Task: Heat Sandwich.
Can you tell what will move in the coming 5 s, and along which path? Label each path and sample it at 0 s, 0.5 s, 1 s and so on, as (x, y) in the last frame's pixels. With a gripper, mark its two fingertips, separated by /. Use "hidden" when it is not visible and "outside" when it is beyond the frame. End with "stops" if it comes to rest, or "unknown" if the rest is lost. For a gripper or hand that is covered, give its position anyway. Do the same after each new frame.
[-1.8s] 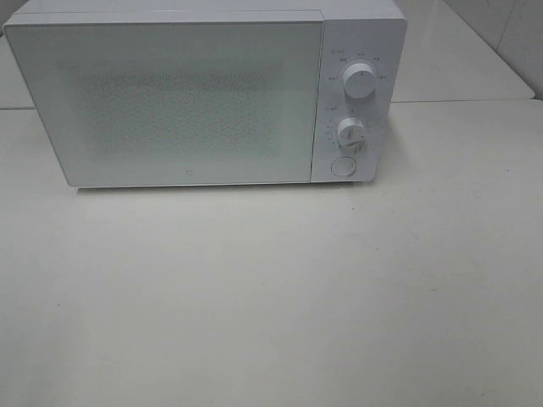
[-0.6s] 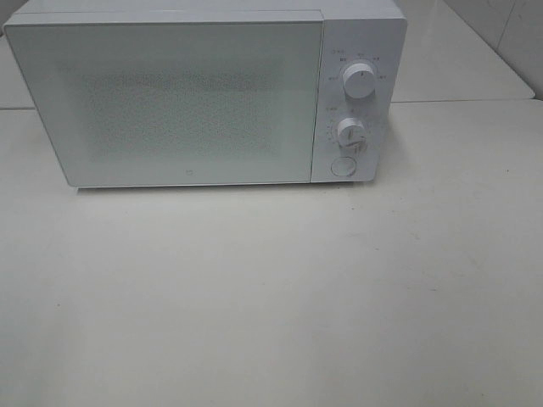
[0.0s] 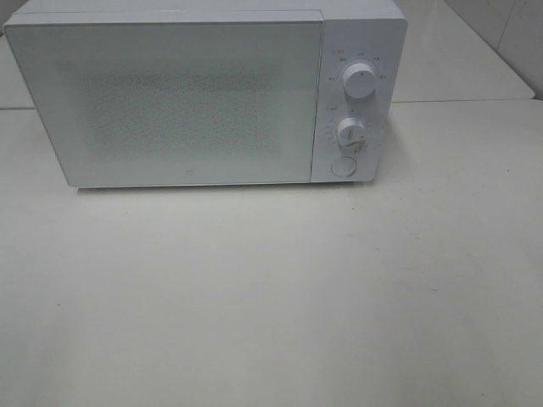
black robot gripper: outside outside (521, 99)/(526, 96) (487, 113)/(493, 109) (445, 138)/(452, 136) (388, 159)/(395, 157) (364, 169)/(372, 166) (366, 171)/(371, 167) (372, 173)/(374, 168) (376, 188)/(376, 182) (377, 200)/(377, 194)

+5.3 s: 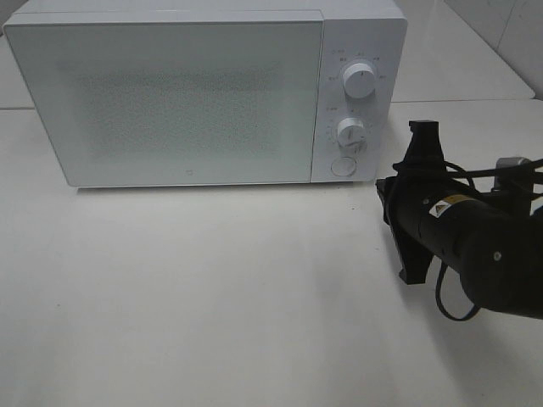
white microwave door: (174, 102) (174, 102) (174, 102) (174, 102) (174, 102) (169, 120) (131, 162) (97, 191) (85, 197) (74, 203) (72, 203)
black robot gripper: (378, 187)/(378, 181) (351, 181)/(351, 176) (342, 177)/(342, 171) (341, 173)/(341, 168) (341, 169)/(341, 164) (341, 167)/(341, 162) (341, 167)/(341, 162) (342, 169)/(342, 164) (342, 173)/(343, 168) (343, 177)/(344, 172) (332, 206)/(329, 202)

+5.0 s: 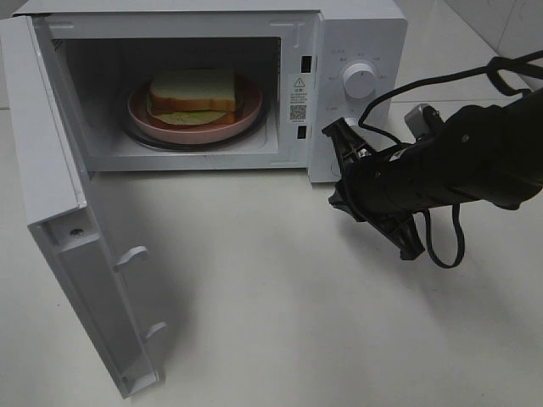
black robot gripper: (333, 203)/(330, 198) (326, 252)/(322, 248) (337, 262)/(332, 257) (344, 258)/(339, 254) (350, 252)/(345, 248) (341, 237)/(334, 234) (320, 217)/(314, 213) (299, 196)/(293, 193) (273, 179)/(266, 174) (247, 172)/(241, 158) (232, 167)/(228, 144)

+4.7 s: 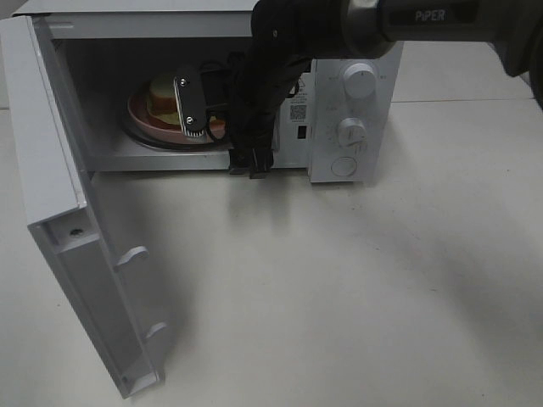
pink plate with sandwich: (194, 107) (194, 107) (195, 107) (198, 108) (203, 105) (206, 111) (204, 117) (201, 126) (206, 139) (242, 158) (283, 173)
black robot gripper: (237, 171)/(232, 153) (228, 165)/(226, 138) (220, 151)/(219, 131) (217, 141)/(217, 134) (220, 137)/(219, 130) (229, 142)/(228, 135) (234, 149)/(234, 142) (238, 160)/(238, 153) (250, 176)/(250, 168) (293, 198)/(293, 189) (349, 217)/(349, 209)

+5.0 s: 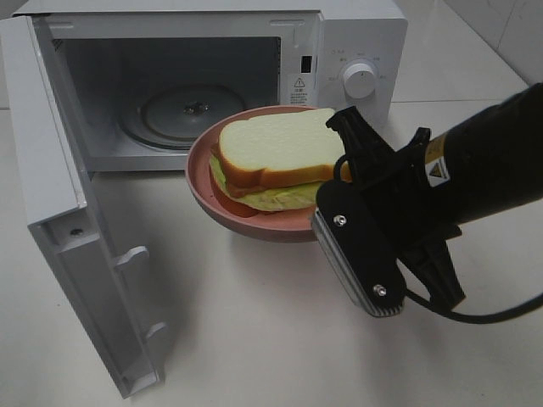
pink plate with sandwich: (283, 173) (334, 187) (397, 173) (470, 156) (531, 164) hidden hidden hidden hidden hidden (541, 253)
black robot gripper: (349, 217)/(349, 209) (406, 237)/(407, 227) (462, 226)/(463, 217) (518, 210)/(519, 201) (541, 220)/(541, 212) outside (541, 263)/(541, 254) (541, 257)/(541, 249) (541, 268)/(541, 260) (530, 277)/(535, 270) (512, 282)/(518, 274)

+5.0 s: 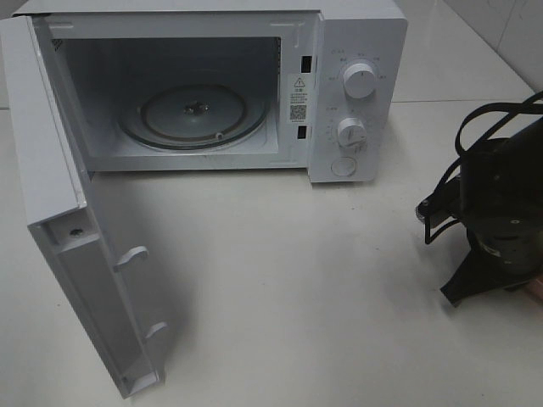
black robot gripper: (512, 282)/(518, 274) (506, 289)/(521, 270) (487, 281)/(515, 259) (480, 270)/(515, 256) (503, 253)/(530, 256) (528, 241)/(541, 246) outside outside outside outside outside

